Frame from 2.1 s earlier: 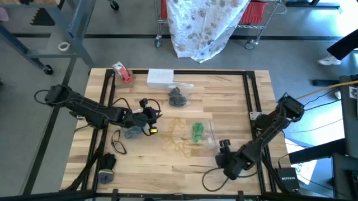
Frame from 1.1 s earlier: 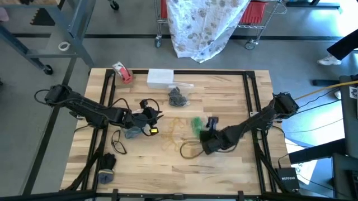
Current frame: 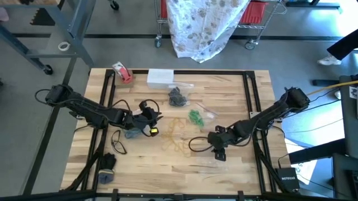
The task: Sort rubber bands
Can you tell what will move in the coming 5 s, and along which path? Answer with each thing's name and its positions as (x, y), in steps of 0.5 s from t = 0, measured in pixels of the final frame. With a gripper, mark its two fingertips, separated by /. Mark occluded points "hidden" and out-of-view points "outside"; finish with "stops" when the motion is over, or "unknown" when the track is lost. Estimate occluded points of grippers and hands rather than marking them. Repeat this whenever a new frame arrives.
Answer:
clear zip bag: (204, 151) (203, 151) (201, 152) (192, 150) (179, 141) (178, 129) (178, 128) (178, 128) (178, 128) (178, 128) (175, 123)
robot's left gripper: (162, 114)/(163, 117) (162, 116)/(163, 118) (163, 118)/(164, 120) (167, 123)/(168, 125) (174, 119)/(175, 122) (177, 112)/(179, 119) (175, 111)/(177, 118) (178, 115)/(179, 122) (175, 114)/(177, 121) (176, 121)/(177, 127) (174, 113)/(174, 113)
robot's right gripper: (212, 151)/(212, 144) (212, 152)/(212, 145) (212, 152)/(212, 149) (202, 145)/(202, 145) (186, 130)/(186, 130) (181, 119)/(181, 119) (181, 121)/(181, 121) (181, 121)/(181, 121) (181, 121)/(181, 121) (180, 122)/(180, 122) (178, 126)/(178, 126)

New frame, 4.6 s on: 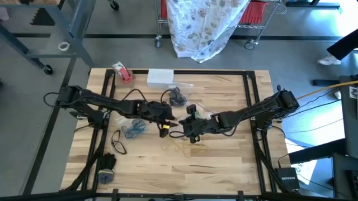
clear zip bag: (178, 128) (175, 121) (168, 118) stops
yellow rubber band: (187, 142) (187, 142) (187, 142) (187, 142) (187, 142) (188, 142) (189, 142) (189, 142) (189, 141) (185, 136) (175, 127)
robot's left gripper: (177, 121)/(177, 126) (172, 109)/(172, 109) (167, 108)/(167, 108) (161, 109)/(161, 110) (166, 112)/(166, 112) (167, 114)/(167, 114) (166, 113)/(166, 113) (166, 114)/(166, 114) (166, 114)/(166, 114) (166, 115)/(166, 115) (167, 116)/(167, 116)
robot's right gripper: (179, 122)/(179, 122) (178, 128)/(178, 128) (173, 126)/(173, 126) (176, 129)/(177, 126) (182, 134)/(183, 129) (173, 129)/(174, 124) (186, 139)/(186, 134) (194, 141)/(194, 137) (194, 139)/(194, 139) (189, 134)/(189, 134) (176, 123)/(176, 123)

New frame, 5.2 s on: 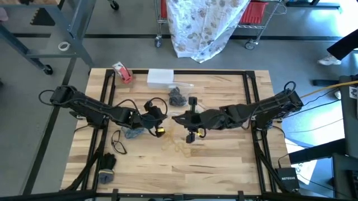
yellow rubber band: (171, 123) (169, 122) (169, 120) (169, 119) (168, 119) (167, 119) (166, 119) stops
robot's left gripper: (167, 116)/(167, 116) (168, 119)/(168, 119) (168, 118)/(168, 118) (168, 117)/(168, 117) (168, 115)/(168, 115) (168, 115)/(168, 116) (166, 115)/(166, 115) (162, 110)/(162, 110) stops
robot's right gripper: (172, 118)/(172, 118) (170, 115)/(170, 115) (170, 117)/(170, 117) (173, 108)/(173, 108) (171, 119)/(171, 119) (172, 117)/(172, 117) (180, 127)/(181, 120) (181, 124)/(184, 118) (179, 123)/(181, 118) stops

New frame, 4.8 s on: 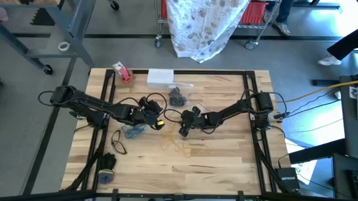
yellow rubber band: (178, 123) (178, 123) (178, 123) (179, 124) (180, 126) (179, 126) (176, 120) (174, 116) (171, 119) (171, 117) (172, 115)
robot's left gripper: (162, 109)/(162, 109) (162, 109)/(162, 109) (162, 110)/(162, 110) (162, 110)/(162, 110) (162, 111)/(162, 111) (163, 112)/(163, 112) (167, 115)/(167, 115) (169, 114)/(169, 114) stops
robot's right gripper: (179, 122)/(182, 117) (178, 122)/(180, 117) (182, 124)/(184, 119) (182, 124)/(183, 122) (185, 126)/(185, 126) (182, 123)/(182, 123) (177, 113)/(177, 113) (175, 114)/(175, 114) (171, 115)/(171, 115) (172, 113)/(172, 113) (172, 111)/(172, 111)

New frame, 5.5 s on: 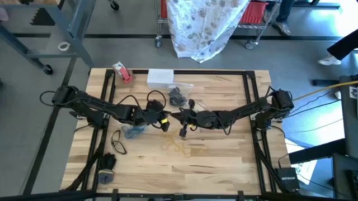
clear zip bag: (170, 117) (167, 116) (163, 113) (163, 113) (163, 113) (163, 113) (164, 113) (166, 115) stops
yellow rubber band: (169, 118) (167, 117) (163, 114) (163, 114) (163, 114) (163, 114) (164, 114) (167, 116) stops
yellow rubber band: (171, 133) (171, 133) (171, 133) (172, 134) (174, 135) (180, 136) (179, 129) (174, 119) (172, 109) stops
yellow rubber band: (179, 147) (179, 147) (179, 147) (179, 147) (179, 146) (180, 144) (182, 140) stops
robot's left gripper: (170, 113)/(171, 113) (167, 111)/(167, 111) (161, 106)/(161, 106) (161, 106)/(161, 106) (161, 106)/(161, 106) (161, 106)/(161, 106) (161, 106)/(161, 106) (164, 112)/(164, 112) (167, 112)/(167, 112) (167, 110)/(167, 110) (169, 110)/(169, 110)
robot's right gripper: (171, 114)/(171, 114) (175, 124)/(176, 117) (179, 135)/(179, 129) (179, 132)/(179, 127) (181, 135)/(181, 134) (185, 137)/(185, 137) (184, 126)/(184, 126) (175, 113)/(175, 113) (175, 106)/(175, 106) (174, 105)/(175, 105) (175, 110)/(175, 110)

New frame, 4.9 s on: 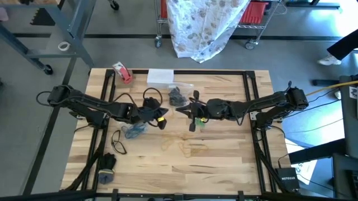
yellow rubber band: (182, 139) (182, 139) (182, 139) (182, 139) (182, 139) (184, 140) (176, 129) (171, 122) (169, 120) (168, 118) (167, 117)
robot's right gripper: (176, 110)/(176, 110) (173, 113)/(174, 110) (187, 127)/(187, 121) (186, 140)/(185, 135) (188, 138)/(188, 137) (190, 142)/(190, 142) (176, 124)/(176, 124) (172, 117)/(172, 117) (167, 116)/(167, 116) (167, 118)/(167, 117) (172, 118)/(172, 113)

